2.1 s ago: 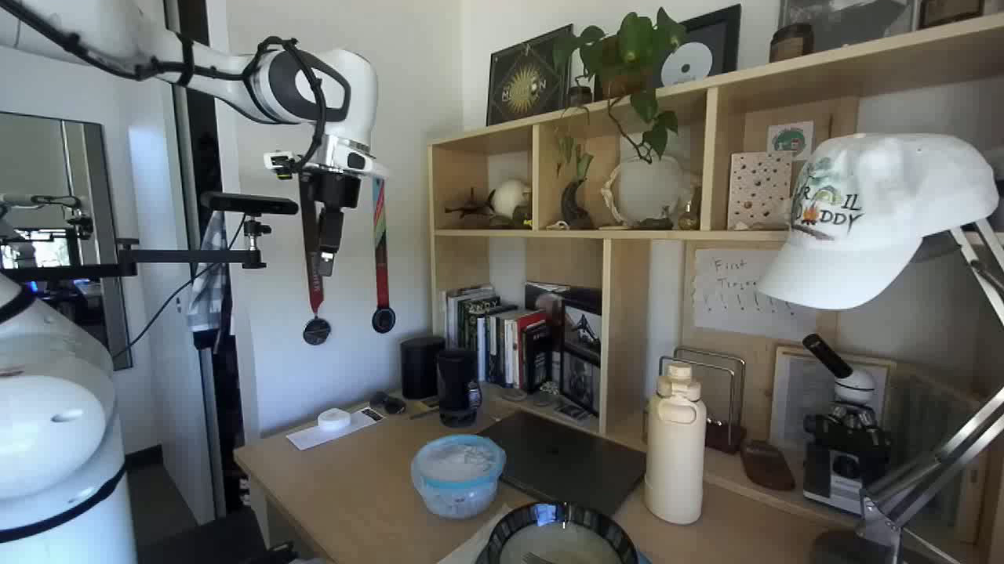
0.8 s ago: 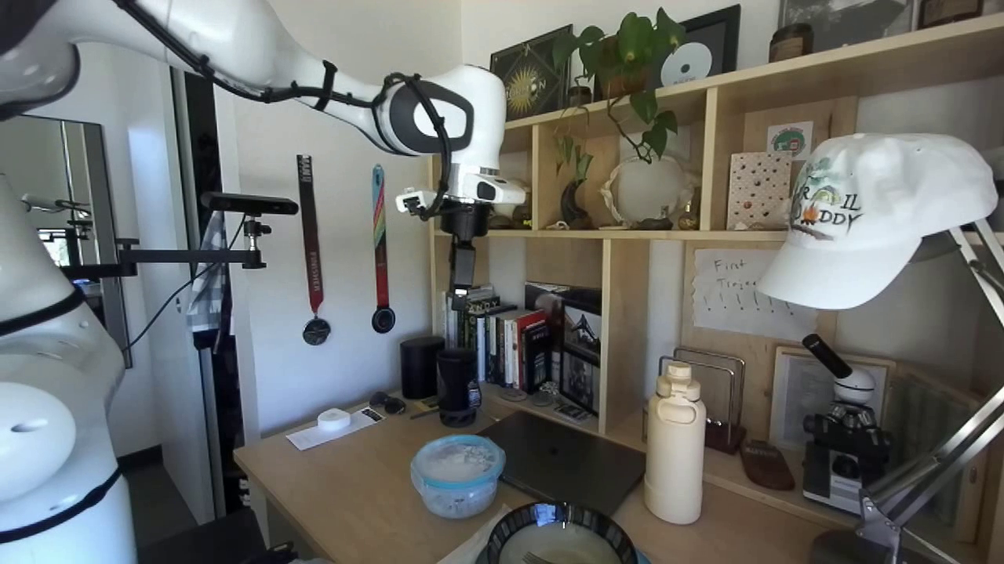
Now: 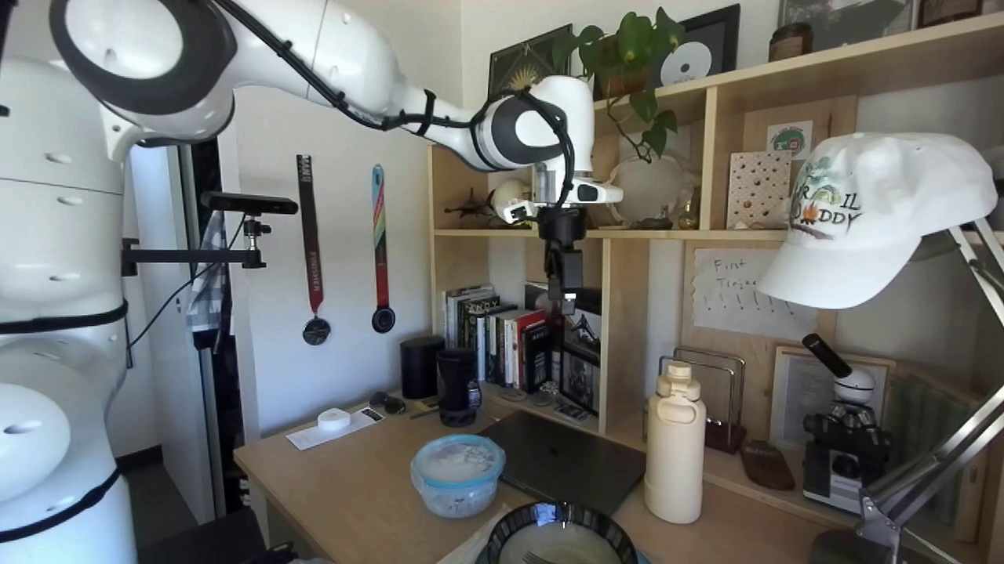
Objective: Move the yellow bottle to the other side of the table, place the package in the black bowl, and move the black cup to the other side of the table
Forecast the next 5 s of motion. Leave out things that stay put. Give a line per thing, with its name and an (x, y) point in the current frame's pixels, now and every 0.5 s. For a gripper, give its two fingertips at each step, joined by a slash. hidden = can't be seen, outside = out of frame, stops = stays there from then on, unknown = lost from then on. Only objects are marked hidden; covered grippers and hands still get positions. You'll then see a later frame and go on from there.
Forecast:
pale yellow bottle: (675, 447) (675, 447) (675, 447) (675, 447) (675, 447) (674, 447) (673, 447) (671, 447) (661, 444) (646, 431) (617, 403)
gripper: (569, 314)/(556, 300) (621, 331)/(603, 316) (621, 337)/(603, 321) (637, 365)/(615, 348) (670, 374)/(644, 357) (692, 379)/(665, 361) (690, 376)/(676, 367) (683, 376)/(669, 367) (665, 377)/(652, 369) (661, 359)/(648, 351) (629, 333)/(615, 327)

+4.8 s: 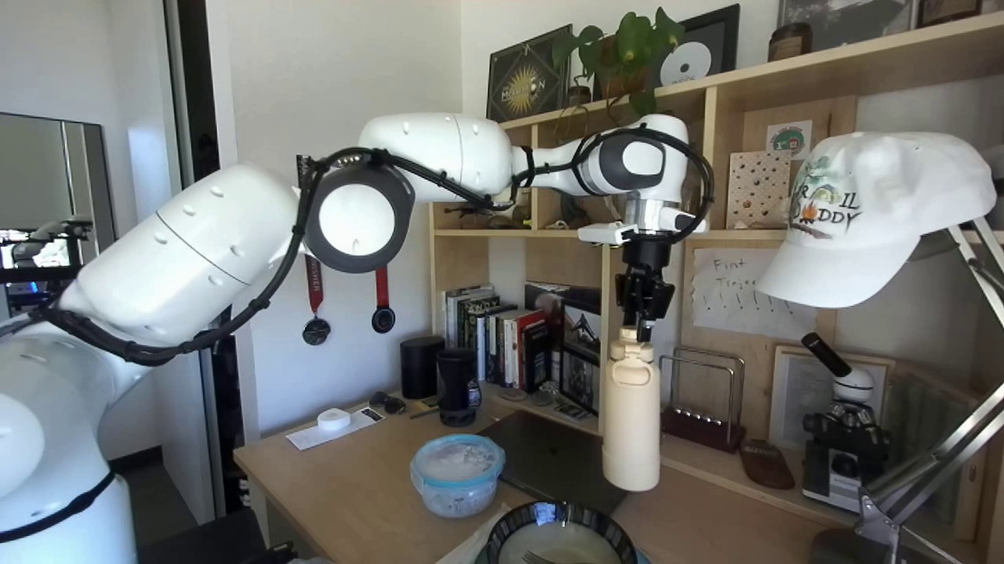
pale yellow bottle: (632, 412) (594, 390) (560, 368) (519, 359) (480, 365) (451, 368) (438, 374) (427, 380) (417, 390) (417, 400) (414, 407)
gripper: (644, 341)/(630, 335) (608, 323)/(593, 318) (576, 303)/(560, 297) (539, 295)/(521, 289) (504, 306)/(486, 299) (476, 311)/(459, 304) (458, 318)/(441, 311) (450, 326)/(433, 320) (440, 333)/(422, 327) (435, 343)/(417, 338) (433, 349)/(414, 344)

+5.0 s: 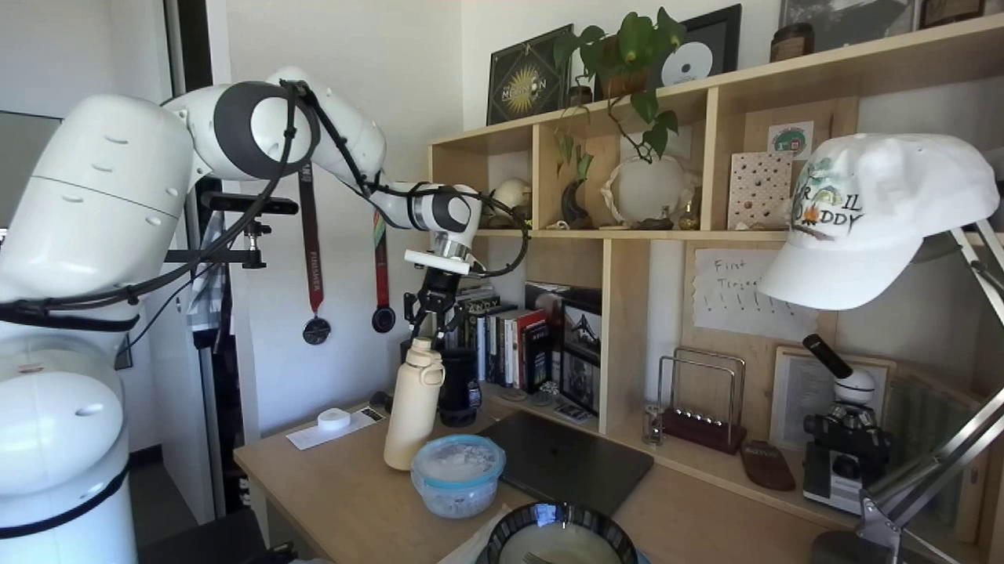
gripper: (433, 349)/(414, 344) (444, 343)/(407, 334) (451, 342)/(414, 333) (503, 339)/(467, 328) (540, 379)/(507, 358) (521, 421)/(499, 391) (480, 455)/(470, 421) (438, 496)/(439, 458) (425, 533)/(428, 491) (446, 562)/(444, 519) outside/(454, 547)

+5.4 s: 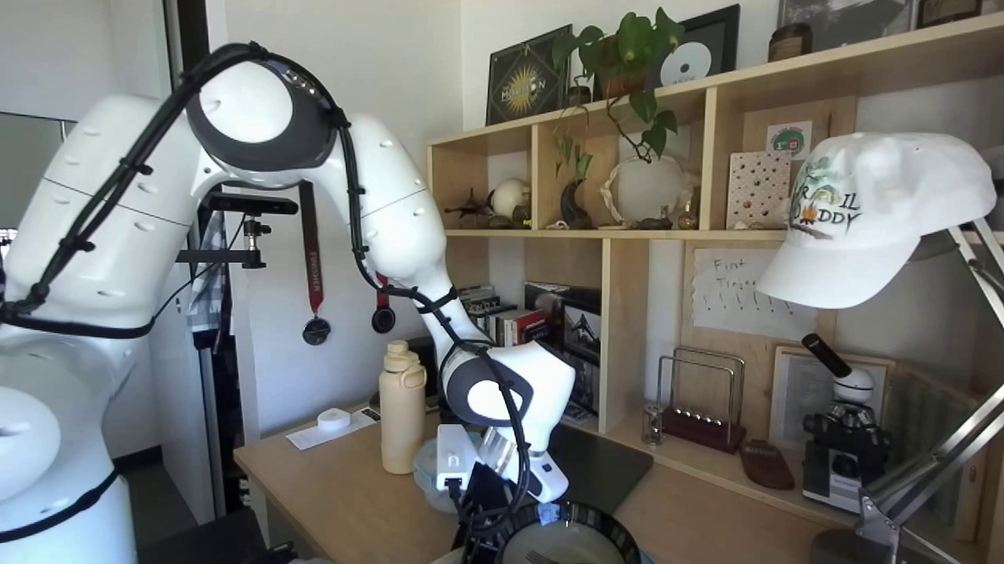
white plastic package: (477, 548) (485, 535) (496, 504) (521, 459) (556, 461) (571, 487) (553, 499) (535, 506) (522, 525) stops
gripper: outside/(457, 559) outside/(464, 559) (476, 523)/(474, 516) (501, 472)/(498, 465) (539, 481)/(536, 473) (555, 512)/(552, 504) (534, 523)/(533, 514) (505, 514)/(506, 505) (497, 525)/(505, 500) (500, 518)/(513, 479) (515, 479)/(520, 446)

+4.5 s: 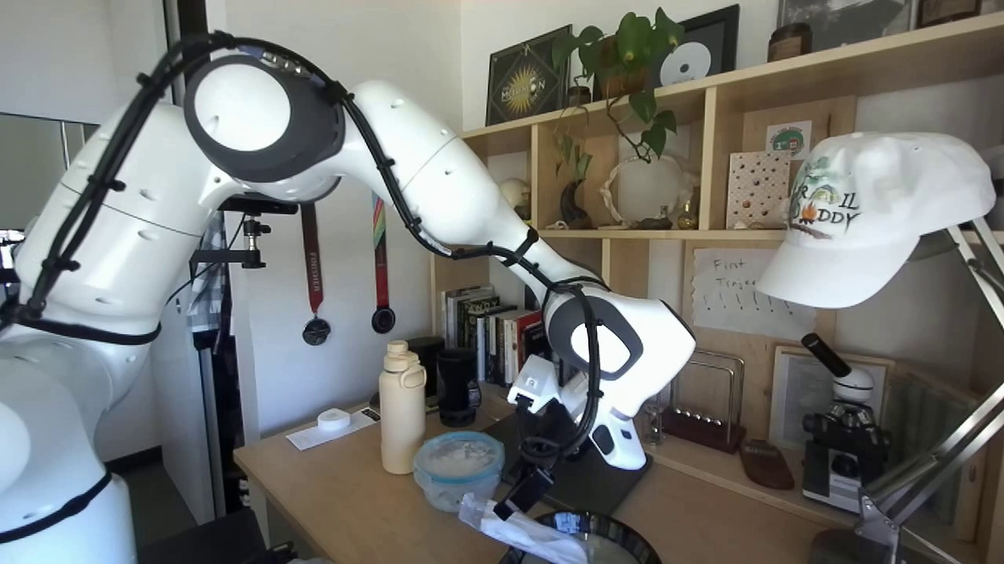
black cup: (458, 387) (458, 387) (458, 387) (458, 387) (458, 387) (458, 387) (458, 387) (459, 387) (467, 382) (503, 381) (567, 398)
gripper: (501, 516)/(514, 478) (516, 476)/(520, 444) (513, 449)/(510, 420) (511, 413)/(497, 390) (499, 378)/(475, 362) (500, 362)/(473, 348) (489, 373)/(462, 357) (484, 379)/(466, 368) (480, 375)/(477, 373) (520, 370)/(518, 369) (583, 385)/(580, 383)

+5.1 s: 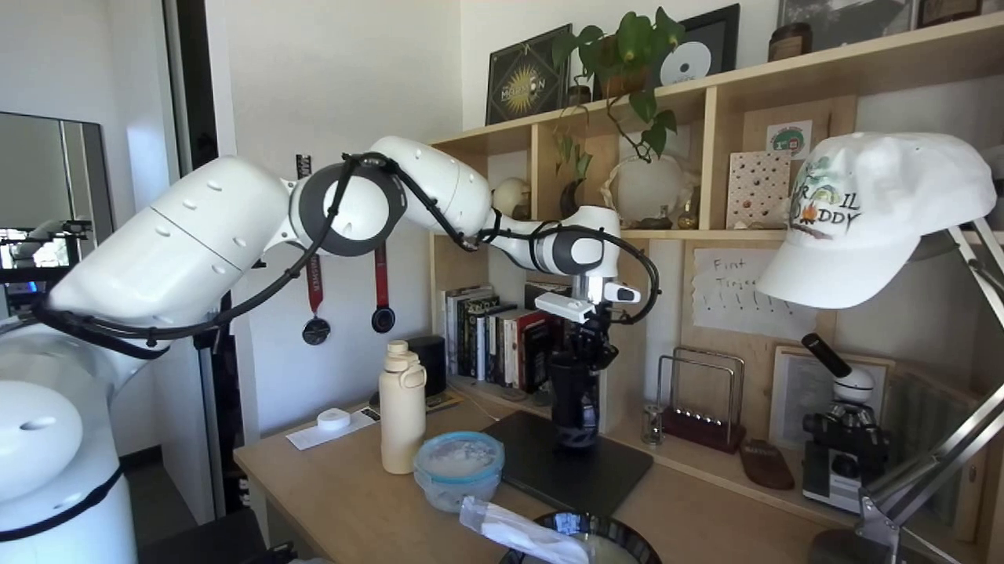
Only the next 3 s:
black cup: (576, 401) (634, 417) (665, 444) (668, 462) stops
gripper: (591, 386)/(588, 385) (646, 399)/(644, 397) (677, 428)/(675, 426) (676, 448)/(674, 445) (679, 453)/(669, 435) (678, 423)/(662, 399) (668, 363)/(651, 346)

